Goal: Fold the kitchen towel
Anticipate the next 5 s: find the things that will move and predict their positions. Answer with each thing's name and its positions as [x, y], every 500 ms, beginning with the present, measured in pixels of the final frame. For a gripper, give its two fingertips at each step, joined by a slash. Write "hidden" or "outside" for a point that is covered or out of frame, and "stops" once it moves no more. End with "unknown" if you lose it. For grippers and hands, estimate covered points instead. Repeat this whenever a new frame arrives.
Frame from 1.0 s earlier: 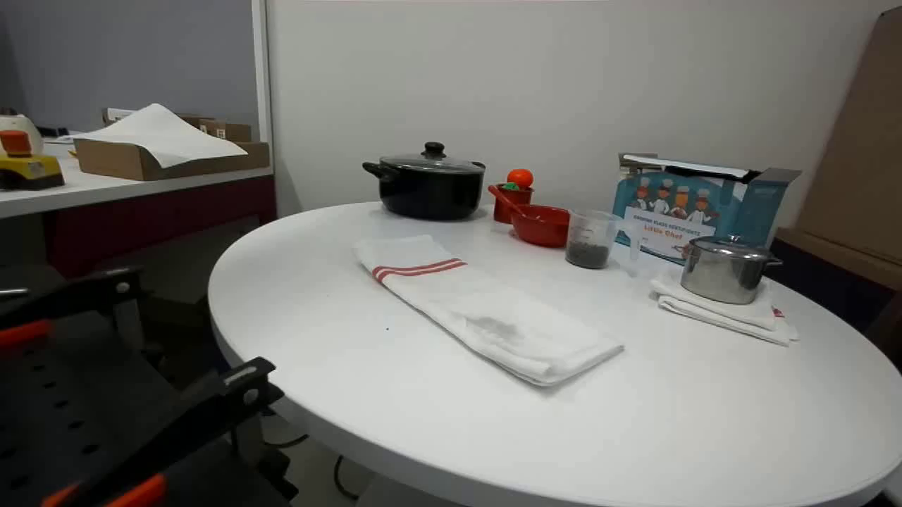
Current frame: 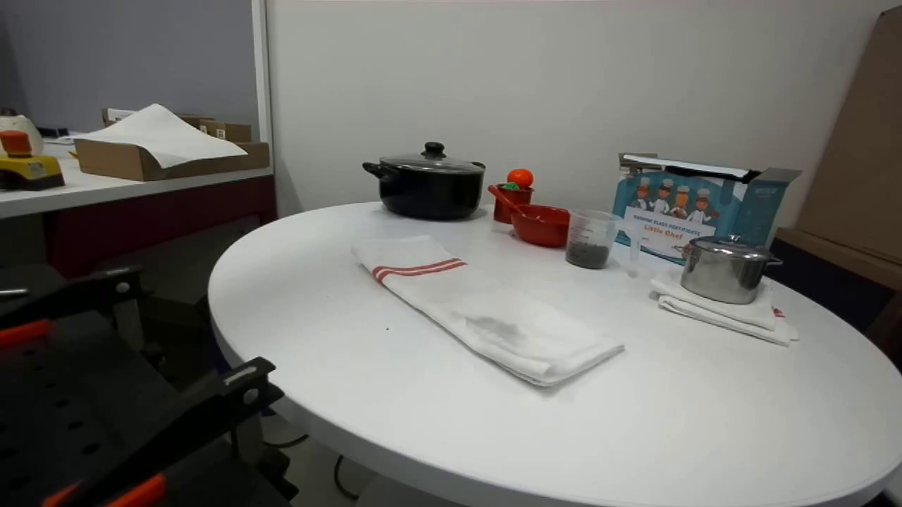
white towel with red stripes: [479, 307] [479, 307] [479, 307] [479, 307] [479, 307] [479, 307] [478, 304] [476, 300] [492, 275] [491, 255] [411, 251]
gripper: outside [444, 109]/[376, 79] [495, 242]/[429, 198] [548, 311]/[480, 266] [595, 373]/[524, 318] [596, 393]/[537, 343] [561, 368]/[542, 351] [547, 353]/[544, 351] [568, 287]/[565, 284] [558, 212]/[554, 209] [406, 215]/[403, 213]

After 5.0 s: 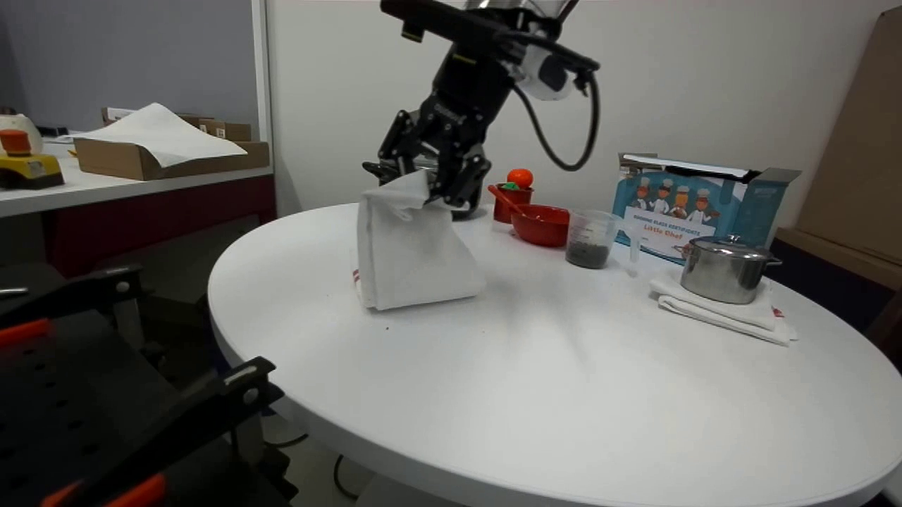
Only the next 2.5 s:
white towel with red stripes: [411, 251] [384, 257] [386, 257] [390, 257] stops
gripper: [406, 215]/[403, 213] [371, 233]/[367, 231] [405, 241]/[402, 238] [396, 232]/[392, 228] [402, 237]/[387, 214] [405, 194]/[383, 159]

